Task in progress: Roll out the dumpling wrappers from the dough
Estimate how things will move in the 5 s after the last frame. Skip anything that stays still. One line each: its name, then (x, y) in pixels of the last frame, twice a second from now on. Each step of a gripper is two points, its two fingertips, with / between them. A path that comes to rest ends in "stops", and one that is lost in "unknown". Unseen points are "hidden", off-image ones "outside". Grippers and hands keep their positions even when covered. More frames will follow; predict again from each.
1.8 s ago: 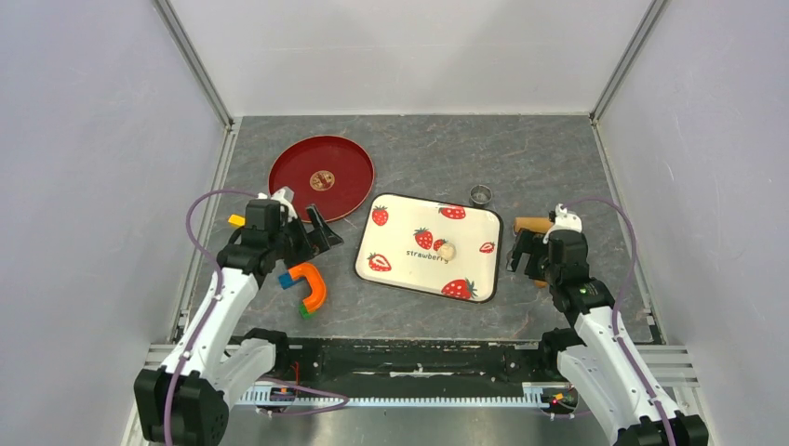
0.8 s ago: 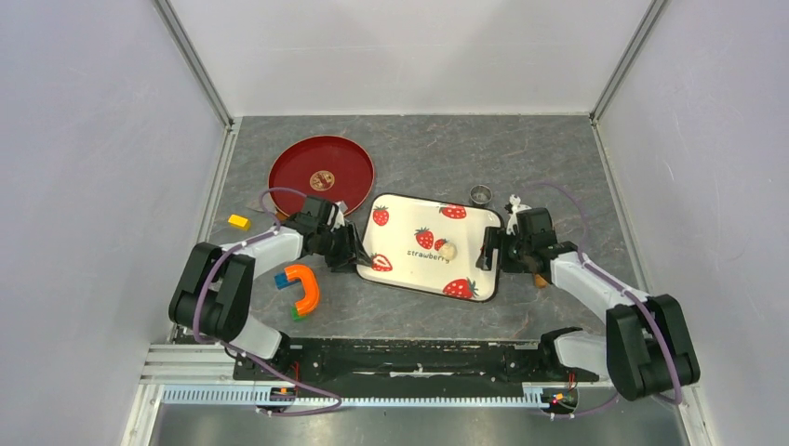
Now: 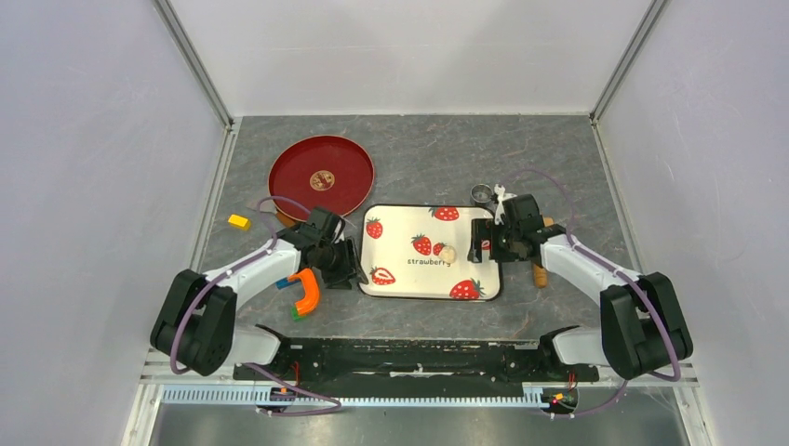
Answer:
wooden dough roller: (536, 249) (536, 249) (536, 249) (533, 246) (533, 227) (504, 222) (461, 242) (429, 261) (427, 260) stops
robot's left gripper: (352, 286)/(367, 281) (344, 256)/(365, 250) (352, 218)/(371, 214) (353, 218)/(372, 214) (346, 211)/(364, 208) (359, 217)/(376, 212) (382, 238)/(393, 228) (400, 245)/(408, 238) (393, 250)/(405, 242) (388, 248)/(401, 240) (397, 253)/(407, 246)
robot's right gripper: (469, 257)/(501, 255) (497, 240)/(534, 240) (521, 259)/(557, 258) (527, 258)/(538, 258) (531, 255)/(539, 255) (512, 223)/(520, 223) (454, 260)/(462, 258) (427, 275)/(434, 272) (428, 268)/(436, 266) (430, 265)/(438, 263) (421, 269)/(428, 267)

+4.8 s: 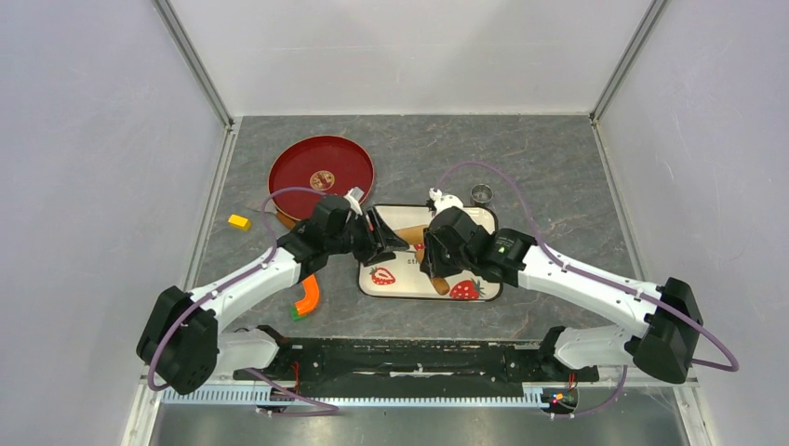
wooden dough roller: (425, 256) (419, 260) (409, 251) (398, 222) (391, 217) (386, 214) (382, 213) (379, 214) (406, 223) (433, 232) (453, 240)
robot's left gripper: (396, 254)/(408, 245) (405, 247)/(405, 247) (393, 242)/(393, 242) (379, 223)/(379, 223) (373, 222)/(373, 222) (368, 220)/(368, 220) (364, 220)/(364, 220) (367, 231)/(366, 214) (381, 233)/(402, 219) (354, 276)/(378, 272) (368, 284)/(368, 284)
robot's right gripper: (424, 265)/(431, 263) (420, 272)/(428, 271) (421, 265)/(450, 261) (408, 263)/(423, 263) (397, 249)/(403, 253) (399, 236)/(401, 240) (396, 230)/(398, 234) (394, 226)/(397, 229) (434, 206)/(442, 207) (451, 231)/(458, 231) (463, 244)/(471, 244)

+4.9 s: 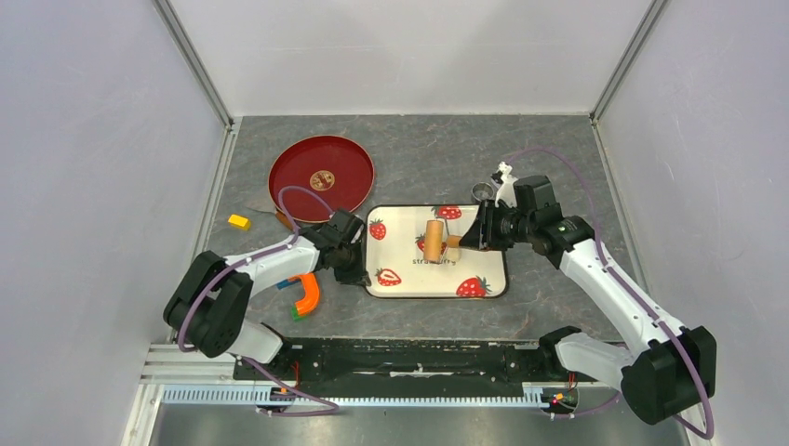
strawberry-print tray: (436, 251) (427, 268) (427, 269) (435, 267) (440, 265) (444, 264) stops
wooden dough roller: (451, 241) (461, 234) (464, 240) (477, 240) (482, 237) (475, 243) (475, 242) (476, 243) (476, 246) stops
pale dough piece: (452, 254) (443, 270) (443, 270) (451, 268) (456, 266) (460, 265) (462, 264) hidden hidden hidden hidden
robot's left gripper: (368, 283)/(368, 283) (354, 298)/(359, 297) (339, 291)/(362, 283) (365, 283)/(369, 282) (371, 284)/(371, 284) (376, 283)/(376, 283) stops
robot's right gripper: (461, 242)/(469, 242) (469, 235)/(478, 235) (471, 240)/(480, 239) (483, 240)/(493, 239) (487, 233)/(498, 232) (475, 237)/(485, 235) (475, 236)/(485, 233) (475, 238)/(485, 235) (475, 240)/(485, 237) stops

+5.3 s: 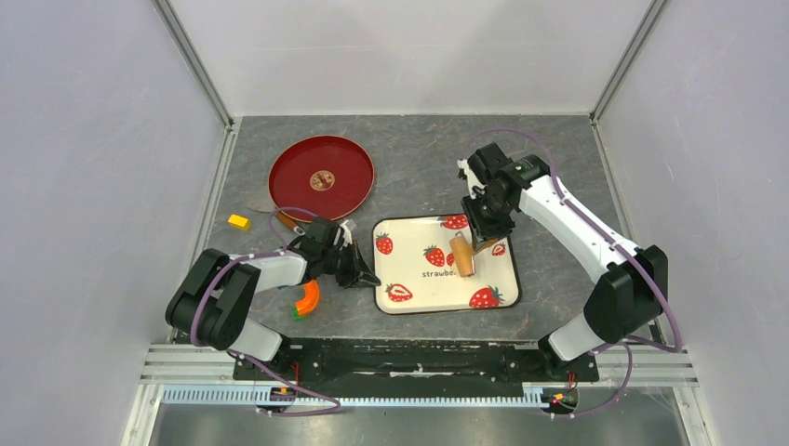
wooden dough roller: (476, 250) (476, 255) (477, 257) (454, 256) (431, 254) (411, 253) (403, 254) (395, 255) (402, 257) (413, 259) (423, 261)
robot's left gripper: (379, 283)/(379, 283) (379, 283)/(379, 283) (379, 283)/(379, 283) (362, 282)/(375, 278) (381, 264)/(392, 264) (399, 272)/(409, 275) (407, 275)/(407, 275) (404, 268)/(404, 268) (402, 269)/(402, 269) (400, 270)/(402, 271) (383, 247)/(405, 247)
robot's right gripper: (476, 247)/(486, 244) (479, 259)/(489, 256) (481, 265)/(491, 262) (467, 246)/(476, 244) (433, 255)/(442, 252) (414, 267)/(422, 264) (412, 270)/(421, 268) (404, 246)/(432, 235) (402, 247)/(421, 242) (405, 247)/(413, 245) (427, 250)/(436, 249)

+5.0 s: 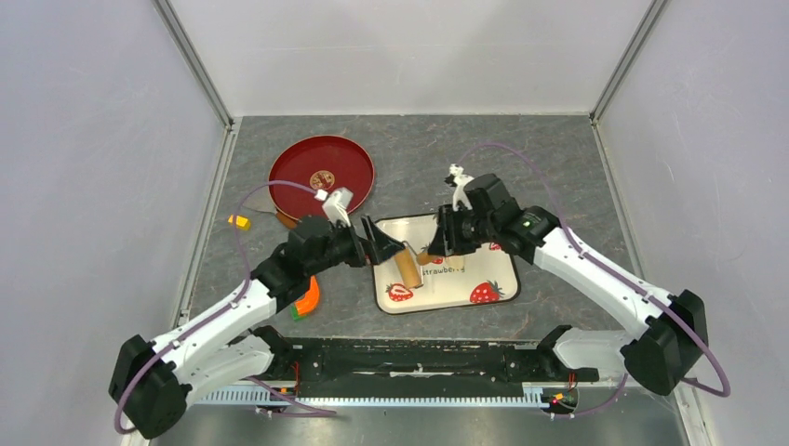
wooden dough roller: (424, 261) (453, 249) (461, 245) (464, 243) (461, 243) (457, 242) (456, 244) stops
robot's left gripper: (380, 246)/(402, 244) (358, 279)/(377, 268) (377, 285)/(383, 283) (368, 285)/(368, 285) stops
robot's right gripper: (430, 250)/(438, 248) (464, 241)/(473, 239) (467, 234)/(476, 233) (467, 229)/(477, 228) (459, 226)/(469, 224) (458, 228)/(468, 226) (457, 232)/(466, 230) (456, 237)/(466, 234) (457, 239)/(466, 236) (458, 246)/(467, 243) (457, 247)/(467, 243)

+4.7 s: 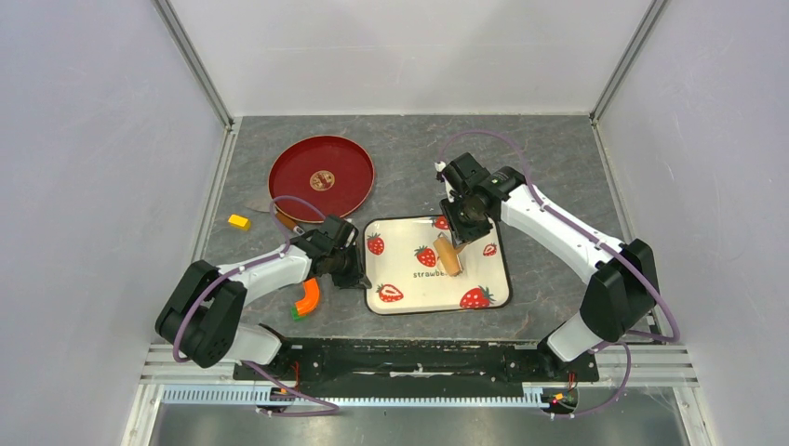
wooden dough roller: (456, 249) (456, 249) (455, 249) (454, 249) (454, 249) (441, 245) (430, 279) (440, 272) (450, 261) (460, 252) (462, 256)
pale dough piece: hidden hidden hidden hidden hidden (449, 264) (429, 302) hidden hidden hidden hidden
robot's left gripper: (369, 286)/(369, 286) (369, 286)/(369, 286) (369, 286)/(369, 286) (369, 286)/(369, 286) (369, 286)/(369, 286) (369, 286)/(369, 286) (373, 284)/(373, 284) (374, 284)/(374, 284) (374, 285)/(374, 285) (365, 284)/(376, 281) (405, 273)/(409, 272)
robot's right gripper: (458, 246)/(467, 243) (456, 247)/(466, 244) (455, 247)/(465, 244) (454, 247)/(463, 243) (452, 249)/(461, 245) (434, 231)/(443, 227) (425, 260)/(434, 258) (441, 250)/(450, 247) (452, 224)/(462, 222) (459, 233)/(469, 232) (468, 233)/(477, 235)

